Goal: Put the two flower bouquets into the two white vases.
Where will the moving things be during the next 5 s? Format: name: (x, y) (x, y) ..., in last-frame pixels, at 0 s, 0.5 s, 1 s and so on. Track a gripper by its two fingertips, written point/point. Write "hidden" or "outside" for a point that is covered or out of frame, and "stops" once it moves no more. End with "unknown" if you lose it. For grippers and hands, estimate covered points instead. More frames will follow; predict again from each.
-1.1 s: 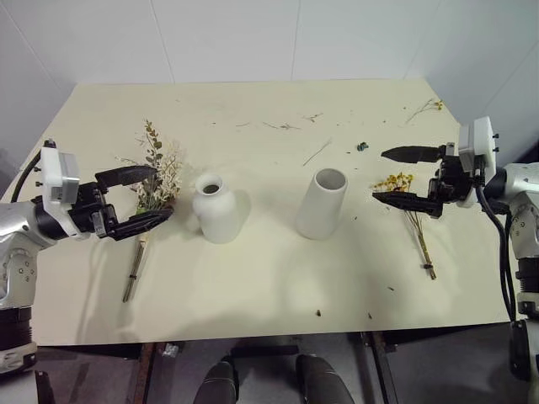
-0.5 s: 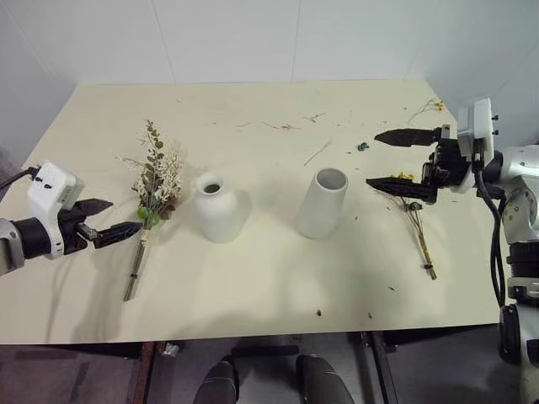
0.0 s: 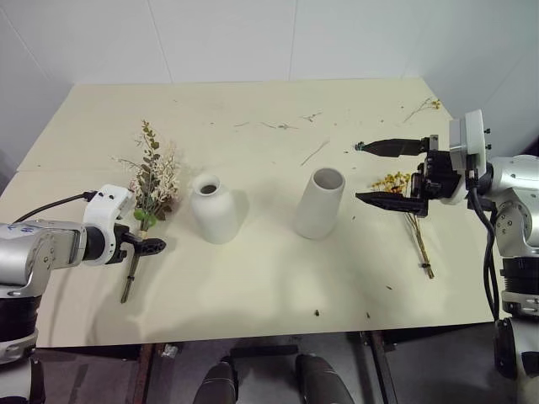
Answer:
pink rose and white flower bouquet: (150, 197) (159, 195) (167, 185) (107, 42) (146, 40) (191, 61) (210, 90) (222, 113) (216, 120) stops
yellow dried flower bouquet: (408, 215) (414, 216) (419, 219) (419, 219) (419, 219) (418, 218) (418, 218) (419, 219) (413, 216) (408, 216) (408, 216)
left gripper: (141, 238)/(167, 245) (147, 243)/(163, 247) (161, 231)/(163, 232) (145, 91)/(147, 93) (182, 98)/(186, 101) (218, 125)/(223, 130) (211, 144)/(215, 160) (184, 159)/(190, 192) (192, 177)/(196, 218) (195, 181)/(203, 223) (197, 172)/(205, 215)
right gripper: (360, 148)/(355, 195) (358, 151)/(352, 199) (361, 151)/(355, 199) (360, 157)/(354, 206) (359, 155)/(350, 204) (360, 154)/(347, 202) (379, 159)/(362, 199) (411, 165)/(388, 195) (445, 203)/(419, 221) (440, 231)/(418, 244) (438, 224)/(427, 230)

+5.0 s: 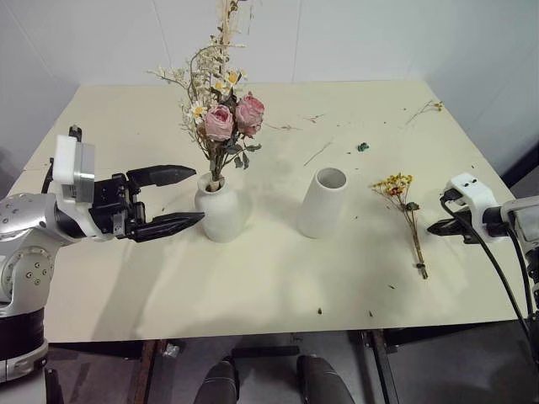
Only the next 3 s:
yellow dried flower bouquet: (408, 216) (406, 215) (408, 216) (401, 216) (391, 181) (382, 122) (374, 63)
left gripper: (197, 172)/(205, 215) (200, 169)/(207, 210) (197, 177)/(206, 217) (196, 176)/(206, 217) (203, 168)/(213, 209) (213, 161)/(223, 201) (223, 154)/(233, 192)
right gripper: (438, 224)/(427, 230) (440, 219)/(430, 223) (432, 224)/(408, 233) (418, 231)/(408, 236) (399, 202)/(397, 205) (377, 155)/(374, 159) (355, 109)/(351, 112)

